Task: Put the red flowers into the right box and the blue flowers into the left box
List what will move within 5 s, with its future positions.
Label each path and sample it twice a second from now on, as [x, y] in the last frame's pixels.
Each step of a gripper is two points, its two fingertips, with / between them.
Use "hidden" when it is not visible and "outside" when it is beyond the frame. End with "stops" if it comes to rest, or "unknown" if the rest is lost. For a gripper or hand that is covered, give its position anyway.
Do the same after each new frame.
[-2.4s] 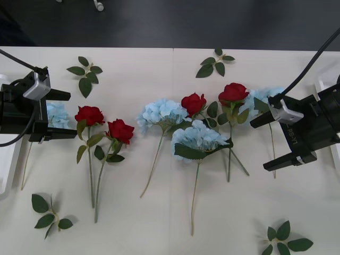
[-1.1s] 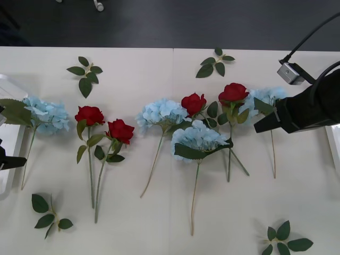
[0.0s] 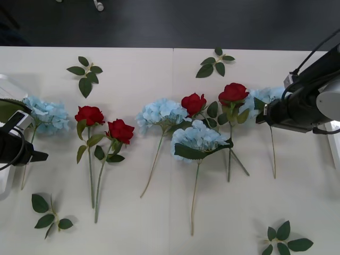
blue hydrangea: [38, 125] [38, 125] [45, 122] [16, 101] hidden hidden hidden hidden hidden [3, 98] [3, 98]
blue hydrangea: [267, 114] [267, 114] [267, 114] [267, 114] [265, 115] [266, 115] [259, 105] [238, 82] [218, 59] [168, 49] [72, 59]
robot's left gripper: [46, 156]/[25, 144] [43, 154]/[34, 149] [46, 150]/[46, 150] [23, 129]/[23, 129] outside outside outside outside [12, 115]/outside [38, 135]/[27, 122] [59, 158]/[57, 126]
robot's right gripper: [260, 121]/[290, 127] [249, 133]/[278, 137] [257, 133]/[286, 132] [261, 138]/[290, 136] [260, 138]/[288, 135] [267, 137]/[278, 136] [270, 135]/[270, 135] [265, 93]/[265, 93] [239, 83]/[239, 83] [174, 67]/[174, 67] [97, 88]/[97, 88]

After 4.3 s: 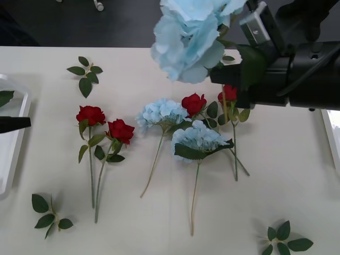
blue hydrangea: [206, 45] [110, 55] [61, 63] [44, 69] [27, 74] [26, 73] [25, 72] [5, 72] hidden hidden hidden
robot's left gripper: [28, 122]/[12, 120] [51, 150]/[47, 123] [73, 162]/[74, 130] [96, 156]/[95, 123] [95, 148]/[95, 127] [94, 138]/[94, 137] [94, 137]/[94, 137] [76, 128]/[76, 128] [9, 133]/[9, 133] outside outside
robot's right gripper: [210, 73]/[210, 73] [121, 86]/[121, 85] [65, 86]/[65, 86] [47, 101]/[47, 101] [48, 102]/[48, 102] [48, 103]/[48, 103] [39, 120]/[57, 89] [36, 130]/[58, 89] [72, 105]/[92, 69] [144, 70]/[170, 69] [186, 79]/[218, 84]

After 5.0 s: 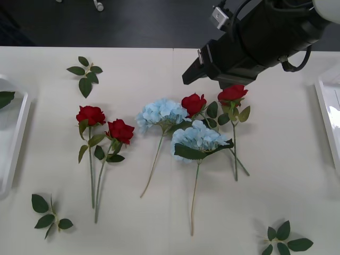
red rose: [234, 114] [234, 114] [234, 114] [234, 114] [235, 114] [236, 114] [258, 97] [281, 79] [294, 69] hidden hidden
robot's left gripper: outside outside outside outside [7, 121]/outside [43, 139]/[16, 133] [81, 136]/[53, 128] [90, 132]/[62, 126] [101, 135]/[74, 129] [106, 142]/[80, 136] [107, 146]/[92, 142]
robot's right gripper: [186, 79]/[218, 84] [215, 100]/[248, 101] [229, 111]/[259, 116] [220, 124]/[248, 127] [225, 129]/[252, 131] [232, 130]/[242, 131] [236, 125]/[236, 125] [266, 95]/[266, 95] [312, 88]/[312, 88] outside outside

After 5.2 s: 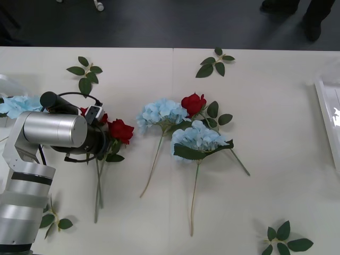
red rose: [95, 140] [89, 119] [71, 106] [72, 96] [63, 85] [67, 76] [116, 63] [123, 59] [123, 59] [123, 60] [136, 59]
robot's left gripper: [102, 144]/[96, 143] [91, 125]/[91, 125] [78, 115]/[78, 115] [85, 113]/[85, 113] [83, 107]/[83, 107] [100, 101]/[100, 100] [142, 88]/[142, 88] [149, 87]/[149, 87] [149, 87]/[149, 87] [149, 87]/[149, 87] [151, 95]/[147, 79]
robot's right gripper: outside outside outside [339, 84]/outside [309, 73]/[328, 73] [271, 109]/[286, 105] [228, 139]/[241, 127] [166, 148]/[178, 132] [138, 141]/[152, 125] [143, 129]/[148, 124] [146, 123]/[147, 122]

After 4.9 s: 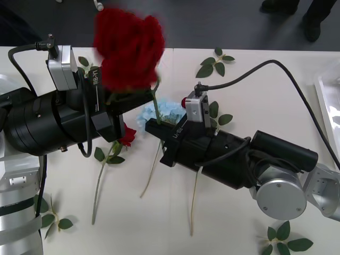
red rose: [133, 63] [150, 47] [151, 45] [211, 40] [286, 34] [330, 31] hidden hidden hidden hidden [336, 91]
robot's left gripper: [150, 91]/[148, 82] [155, 109]/[144, 68] [150, 105]/[138, 68] [110, 106]/[97, 74] [93, 121]/[76, 96] [87, 130]/[67, 115] [88, 147]/[62, 144] [91, 155]/[62, 147] [107, 160]/[79, 153] [118, 159]/[92, 153] [116, 163]/[93, 157]
robot's right gripper: [146, 123]/[147, 122] [147, 120]/[148, 120] [148, 120]/[148, 120] [180, 102]/[180, 102] [280, 79]/[280, 79] outside outside outside outside outside outside

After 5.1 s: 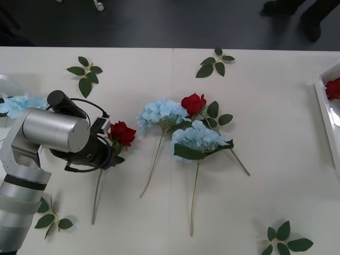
red rose: [112, 154] [110, 151] [106, 117] [99, 90] [85, 68] [79, 57] [91, 61] [90, 62] [91, 61] [92, 61] [120, 45]
robot's left gripper: [114, 162]/[95, 158] [106, 157]/[106, 156] [103, 126]/[103, 126] [96, 104]/[96, 104] [97, 95]/[97, 94] [102, 85]/[102, 84] [118, 91]/[118, 90] [118, 91]/[118, 90] [118, 91]/[118, 90] [118, 91]/[118, 90] [118, 110]/[118, 74]
robot's right gripper: outside outside [334, 92]/outside [319, 80]/[336, 79] [273, 91]/[285, 88] [225, 117]/[235, 109] [166, 126]/[176, 113] [146, 127]/[156, 115] [137, 132]/[147, 119] [142, 126]/[142, 125] [142, 124]/[142, 124]

